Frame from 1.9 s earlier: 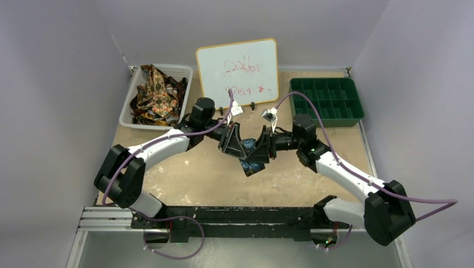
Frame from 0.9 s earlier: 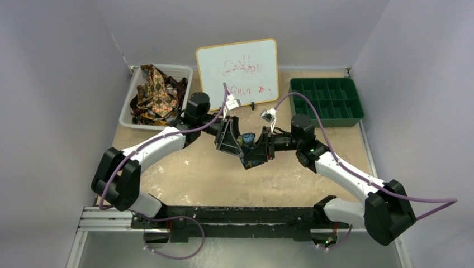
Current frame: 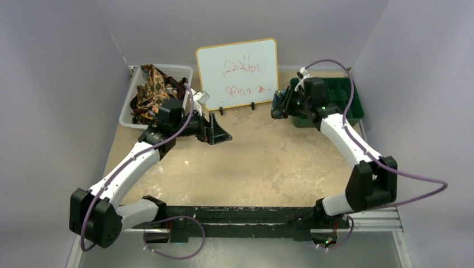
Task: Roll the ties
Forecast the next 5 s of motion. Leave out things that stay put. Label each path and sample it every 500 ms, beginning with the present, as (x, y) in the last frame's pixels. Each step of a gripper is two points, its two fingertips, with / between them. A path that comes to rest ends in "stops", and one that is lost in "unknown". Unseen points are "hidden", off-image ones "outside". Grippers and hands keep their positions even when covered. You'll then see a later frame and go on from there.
rolled blue patterned tie: (279, 104) (298, 99) (301, 104) (302, 106) (303, 108) (303, 109) (302, 110) (302, 111) (301, 113) (300, 115) (296, 116)
robot's left gripper: (221, 132)/(232, 137) (213, 137)/(226, 144) (211, 141)/(224, 148) (211, 143)/(224, 150) (211, 144)/(224, 151) (212, 145)/(224, 152) (213, 147)/(225, 153) stops
robot's right gripper: (275, 108)/(279, 109) (295, 100)/(300, 101) (301, 103)/(306, 104) (303, 106)/(308, 106) (301, 107)/(306, 107) (299, 111)/(304, 111) (299, 112)/(304, 112) (297, 115)/(302, 115) (297, 115)/(302, 115) (296, 118)/(301, 119) (289, 120)/(294, 120)

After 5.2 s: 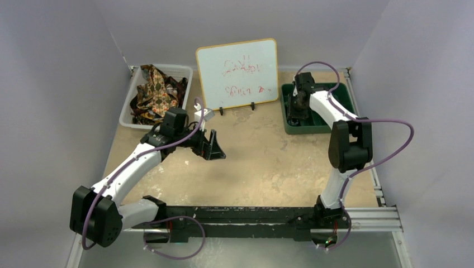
rolled blue patterned tie: (294, 117) (292, 118) (292, 119) (291, 121) (290, 123) (288, 124) (288, 125) (287, 126) (286, 127) (283, 126) (281, 125)
green compartment tray: (318, 108) (317, 110) (316, 110) (315, 112) (313, 113) (313, 114) (312, 115) (311, 116) (310, 118) (307, 119) (305, 121)
robot's right gripper: (288, 120)/(293, 121) (287, 121)/(292, 122) (288, 119)/(293, 120) (288, 126)/(293, 127) (285, 126)/(290, 127) (283, 129)/(287, 129) (283, 129)/(287, 130) (282, 132)/(287, 133) (280, 133)/(285, 134) (279, 133)/(286, 133) (275, 128)/(292, 128)

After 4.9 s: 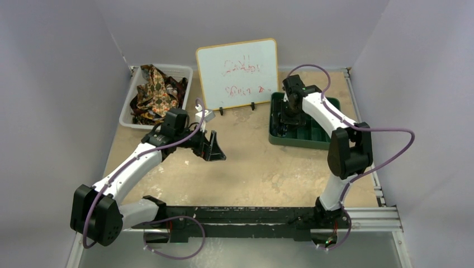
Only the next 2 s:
robot's left gripper: (215, 150)/(226, 157) (215, 150)/(226, 157) (215, 150)/(226, 157) (207, 140)/(221, 149) (187, 120)/(209, 120)
robot's right gripper: (275, 127)/(292, 128) (274, 124)/(292, 126) (275, 112)/(295, 115) (283, 90)/(304, 96) (305, 57)/(328, 64)

